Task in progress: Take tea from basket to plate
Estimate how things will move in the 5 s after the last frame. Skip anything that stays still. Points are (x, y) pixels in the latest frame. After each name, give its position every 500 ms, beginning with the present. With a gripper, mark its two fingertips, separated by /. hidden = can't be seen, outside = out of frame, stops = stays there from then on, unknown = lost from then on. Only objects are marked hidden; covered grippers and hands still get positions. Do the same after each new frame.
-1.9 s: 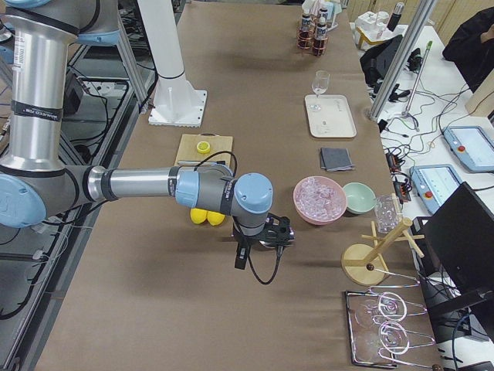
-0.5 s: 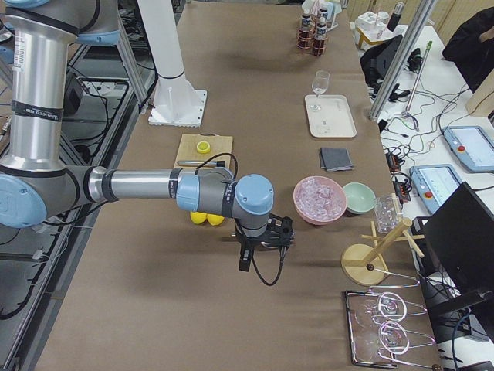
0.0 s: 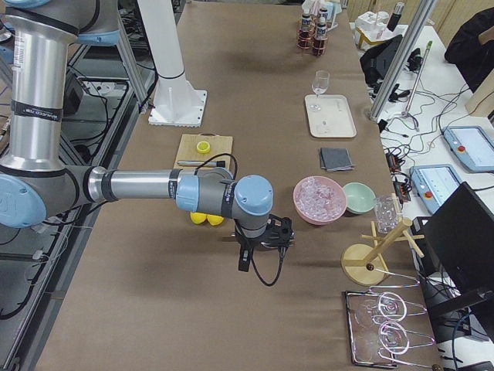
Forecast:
robot's right gripper: (251, 237)/(245, 265) (251, 237)/(246, 265) (252, 236)/(246, 264) (252, 237)/(247, 265) (252, 237)/(247, 264) (252, 237)/(247, 264) (253, 236)/(248, 264) (253, 236)/(248, 264) (253, 235)/(248, 263) (255, 232)/(250, 260) (261, 221)/(259, 249)

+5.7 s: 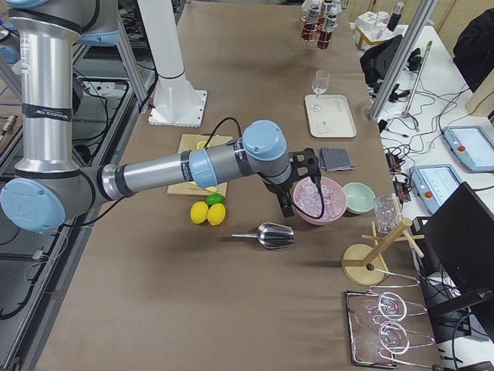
tea bottle with white cap: (326, 29) (322, 36) (317, 42) (312, 48) (313, 52) (314, 56) (309, 64) (300, 75) (290, 85) (285, 93) (282, 97)
tea bottle with white cap: (310, 22) (305, 27) (300, 31) (296, 36) (295, 42) (294, 48) (289, 56) (279, 66) (270, 76) (264, 83) (261, 88)
tea bottle with white cap: (323, 17) (319, 23) (315, 29) (310, 35) (309, 38) (308, 41) (303, 47) (293, 56) (284, 65) (279, 72) (276, 76)
copper wire basket: (317, 26) (312, 32) (307, 37) (302, 43) (301, 48) (301, 53) (296, 61) (287, 71) (278, 81) (272, 88) (269, 93)
robot's left gripper: outside outside outside/(316, 0) (317, 5)/(313, 6) (313, 10)/(309, 11) (310, 14)/(306, 15) (307, 18)/(302, 19) (301, 29)/(297, 30) (290, 41)/(286, 42) (281, 50)/(276, 51) (272, 56)/(268, 57)
robot's right gripper: (282, 184)/(289, 211) (291, 158)/(301, 182) (293, 143)/(304, 164) (297, 128)/(308, 147) (299, 122)/(311, 140) (295, 108)/(308, 123) (287, 89)/(301, 103) (284, 74)/(299, 88) (281, 65)/(295, 80) (268, 63)/(283, 79) (257, 60)/(273, 75)

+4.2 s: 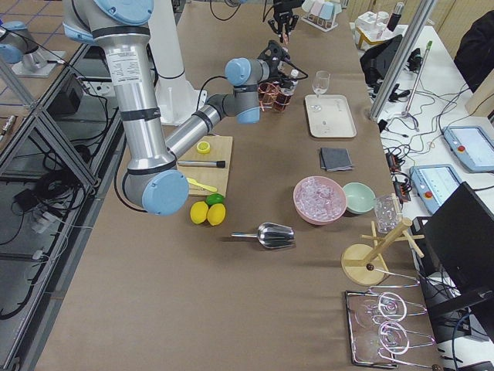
tea bottle with white cap: (286, 90) (284, 95) (281, 99) (278, 104) (270, 107) (263, 109) stops
tea bottle with white cap: (266, 80) (262, 85) (259, 90) (256, 95) (251, 95) (245, 94) stops
tea bottle with white cap: (280, 69) (277, 73) (275, 78) (272, 83) (267, 84) (262, 84) stops
copper wire basket: (274, 85) (271, 90) (268, 95) (265, 100) (258, 100) (252, 100) stops
robot's left gripper: (286, 45)/(282, 46) (277, 53)/(273, 54) (269, 57)/(265, 58) (267, 59)/(262, 60) (265, 61)/(261, 62) stops
robot's right gripper: (277, 64)/(291, 79) (262, 62)/(277, 78) (255, 60)/(271, 74) (255, 72)/(272, 82) (256, 83)/(274, 92) (259, 85)/(276, 94) (263, 86)/(279, 96) (265, 86)/(279, 95) (264, 87)/(277, 96) (266, 88)/(277, 96) (268, 89)/(276, 94)

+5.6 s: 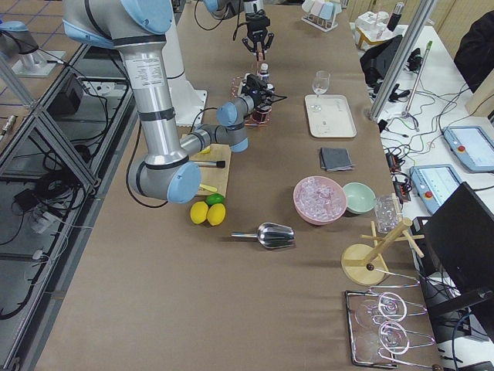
tea bottle with white cap: (262, 105) (260, 98) (259, 92) (266, 90) (274, 89) (291, 92) (310, 96) (326, 99) (329, 101) (333, 103) (333, 106)
tea bottle with white cap: (245, 94) hidden hidden hidden hidden hidden hidden (282, 71) (285, 60) (287, 49) (283, 36)
tea bottle with white cap: (262, 84) (262, 84) (263, 84) (264, 84) (266, 84) (277, 76) (288, 68) (297, 59) (298, 49) (299, 40) (294, 31)
copper wire basket: (251, 100) (251, 100) (252, 100) (254, 99) (256, 99) (268, 91) (281, 82) (291, 73) (293, 63) (295, 54) (289, 42)
robot's left gripper: (263, 62)/(258, 63) (263, 62)/(259, 63) (263, 63)/(259, 63) (264, 62)/(259, 63) (265, 62)/(260, 63) (270, 57)/(266, 58) (280, 47)/(276, 49) (291, 35)/(286, 36) (297, 25)/(292, 26) (301, 12)/(296, 14) outside/(299, 1)
robot's right gripper: (268, 85)/(274, 89) (265, 78)/(271, 82) (263, 72)/(269, 76) (270, 67)/(275, 72) (280, 67)/(286, 72) (301, 76)/(306, 80) (325, 77)/(331, 81) (337, 75)/(342, 79) (344, 77)/(349, 82) (342, 83)/(346, 87) (343, 86)/(347, 90)

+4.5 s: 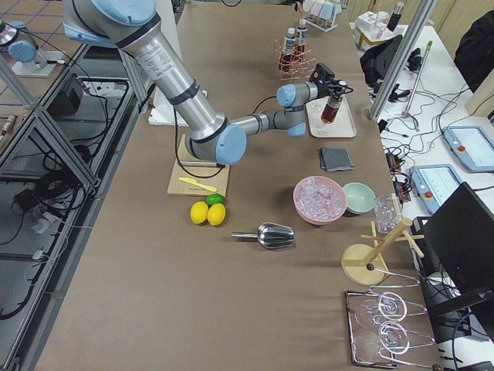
tea bottle with white cap: (287, 49) (283, 37) (284, 27) (281, 25) stops
tea bottle with white cap: (299, 40) (294, 31) (295, 23) stops
copper wire basket: (295, 54) (289, 42) (290, 33) (287, 31) stops
robot's left gripper: (301, 13)/(296, 14) (303, 0)/(299, 1) outside outside outside outside outside outside outside outside outside
robot's right gripper: (342, 83)/(347, 87) (343, 86)/(347, 90) (342, 89)/(347, 93) (341, 90)/(346, 95) (340, 89)/(345, 94) (338, 86)/(346, 94) (334, 75)/(346, 88) (328, 70)/(340, 83) (317, 78)/(331, 91) (317, 111)/(330, 127) (309, 143)/(314, 163)

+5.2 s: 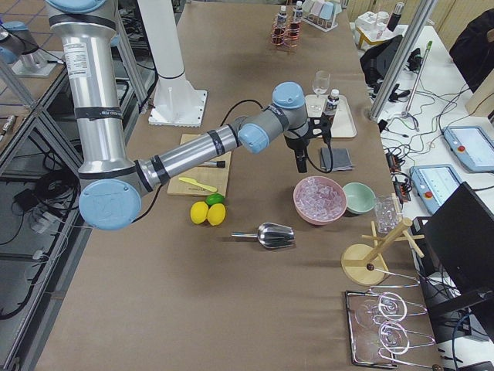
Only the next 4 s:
robot's right gripper: (302, 151)/(304, 171) (269, 180)/(267, 203) (248, 207)/(248, 232) (239, 237)/(238, 265) (236, 246)/(235, 275) (235, 248)/(234, 277) (236, 248)/(234, 277) stops

